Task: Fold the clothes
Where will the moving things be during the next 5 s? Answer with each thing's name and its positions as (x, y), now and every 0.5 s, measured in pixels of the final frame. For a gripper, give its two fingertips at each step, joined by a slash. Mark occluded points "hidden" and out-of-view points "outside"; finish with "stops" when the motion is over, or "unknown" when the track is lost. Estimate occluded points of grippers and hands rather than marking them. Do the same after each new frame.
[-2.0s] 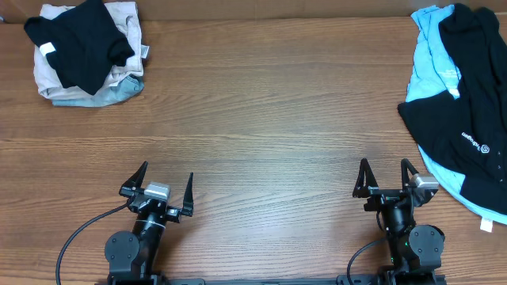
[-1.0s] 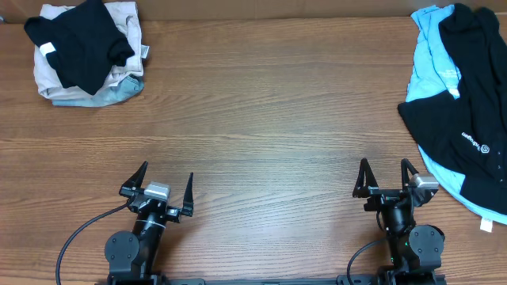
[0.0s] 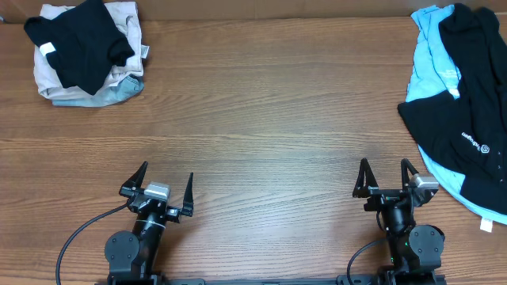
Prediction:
robot's left gripper: (147, 164)/(190, 173) (147, 164)/(190, 173) (147, 164)/(190, 173) (147, 164)/(190, 173) (147, 164)/(190, 173) (147, 164)/(190, 173) (142, 158)/(187, 169) (139, 117)/(186, 133) (154, 98)/(192, 109) (166, 111)/(199, 117) (167, 105)/(198, 110)
robot's right gripper: (364, 160)/(403, 161) (364, 160)/(403, 161) (364, 160)/(403, 161) (364, 160)/(403, 161) (364, 160)/(403, 161) (365, 159)/(404, 159) (370, 156)/(413, 153) (377, 117)/(427, 112) (346, 82)/(385, 82) (378, 99)/(408, 109) (392, 110)/(416, 118)

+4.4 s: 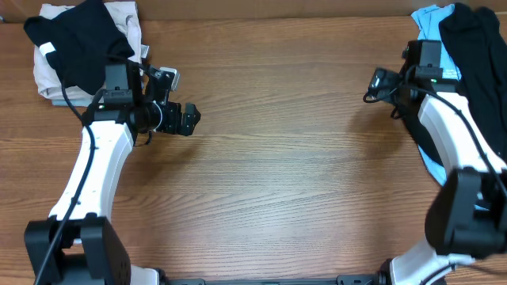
black T-shirt with white logos: (469, 111) (469, 111) (469, 111) (467, 108) (450, 103) (363, 123) (325, 139) stops
light blue printed T-shirt: (459, 109) (459, 109) (459, 109) (459, 109) (459, 114) (412, 140) (380, 152) stops
robot's left gripper: (165, 110)/(199, 116) (167, 106)/(198, 111) (166, 102)/(195, 107) (162, 95)/(191, 100) (157, 81)/(188, 87) (135, 83)/(170, 87) (140, 84)/(176, 88) (215, 95)/(241, 108) (243, 129)/(243, 129) (247, 145)/(247, 145) (251, 142)/(251, 142)
robot's right gripper: (375, 89)/(407, 100) (389, 111)/(415, 120) (406, 112)/(411, 114) (419, 110)/(419, 110) (381, 74)/(381, 74) (236, 138)/(240, 136) (282, 118)/(310, 117) (397, 126)/(408, 133) (381, 151)/(383, 153) (381, 147)/(383, 149) (391, 136)/(393, 138)

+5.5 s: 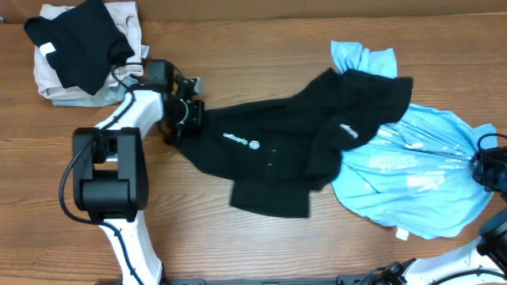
black T-shirt with white logos: (293, 139) (257, 138) stops
light blue printed T-shirt: (407, 154) (406, 156) (406, 156) (407, 154) (416, 147) (421, 142) (421, 142) (446, 152) (451, 162) stops
robot's left gripper: (207, 123)/(208, 123) (162, 119)/(187, 116) (189, 76)/(224, 82) (195, 76)/(229, 83) (195, 77)/(229, 84) (196, 71)/(230, 78) (196, 67)/(231, 74) (196, 66)/(231, 73) (196, 68)/(230, 75) (183, 82)/(222, 84) (249, 137)/(277, 163)
robot's right gripper: (481, 154)/(483, 166) (456, 102)/(468, 129) (377, 84)/(402, 99) (390, 94)/(399, 100) (483, 106)/(490, 118) (448, 86)/(460, 109) (380, 114)/(395, 130) (468, 113)/(481, 137) (504, 109)/outside (404, 68)/(429, 93) (382, 77)/(412, 97)

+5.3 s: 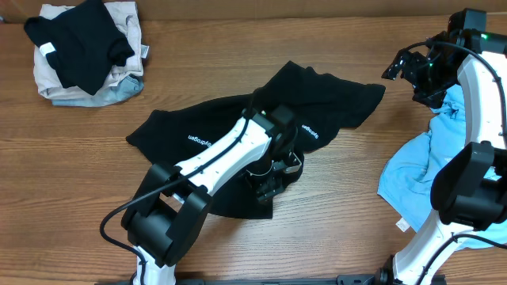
black T-shirt with white logos: (257, 138) (248, 135) (240, 134) (237, 135) (236, 133) (235, 128) (234, 124) (234, 123) (264, 112) (301, 99) (307, 139)
robot's left gripper: (251, 178)/(267, 201) (215, 187)/(245, 201) (170, 149)/(206, 150) (235, 128)/(259, 150) (261, 150)/(268, 159) (249, 126)/(249, 127) (247, 86)/(248, 86) (246, 89)/(246, 89) (224, 75)/(224, 75) (156, 40)/(156, 40) (79, 87)/(80, 87)
robot's right gripper: (383, 77)/(414, 98) (383, 77)/(414, 98) (383, 77)/(414, 98) (383, 77)/(414, 98) (383, 77)/(414, 98) (370, 84)/(401, 102) (357, 116)/(386, 134) (355, 121)/(369, 129) (363, 116)/(363, 116) (474, 78)/(474, 78) outside

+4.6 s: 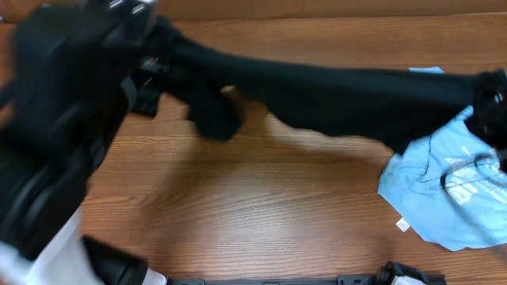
black T-shirt with white logos: (309, 97) (306, 149) (297, 149) (288, 129) (284, 125) (282, 126) (282, 126) (282, 126) (280, 125) (276, 123) (274, 122)
robot's left gripper: (132, 49)/(132, 49) (96, 84)/(97, 84) (189, 55)/(189, 55) (203, 21)/(205, 21) (186, 14)/(221, 19) (149, 56)/(190, 61) (213, 46)/(244, 62) (214, 59)/(235, 72) (212, 67)/(213, 68) (192, 67)/(192, 67) (151, 66)/(173, 60)
robot's right gripper: (483, 92)/(483, 92) outside (439, 103)/(439, 103) (381, 69)/(384, 71) (378, 46)/(405, 63) (370, 88)/(399, 108) (367, 94)/(397, 113) (367, 95)/(397, 115) (367, 94)/(397, 113) stops

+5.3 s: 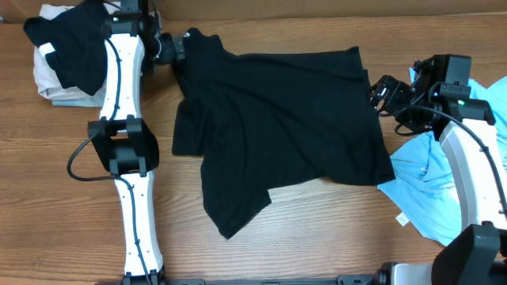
black T-shirt with white logos: (273, 122) (273, 122) (273, 122) (273, 122) (273, 122) (264, 126) stops
robot's left gripper: (155, 64)/(185, 55) (116, 22)/(162, 14) (139, 104)/(178, 98) (174, 137)/(174, 137) (182, 135)/(183, 135) (123, 148)/(128, 146) (114, 98)/(152, 89) (177, 113)/(218, 119) (201, 183)/(241, 191) (210, 225)/(243, 231) (209, 239)/(233, 240)
robot's right gripper: (367, 94)/(397, 112) (383, 120)/(413, 137) (380, 130)/(411, 149) (372, 128)/(402, 147) (372, 127)/(402, 145) (372, 126)/(402, 145) (373, 130)/(402, 147) (384, 157)/(419, 175) (378, 150)/(414, 170) (378, 146)/(414, 166) (379, 145)/(415, 165)

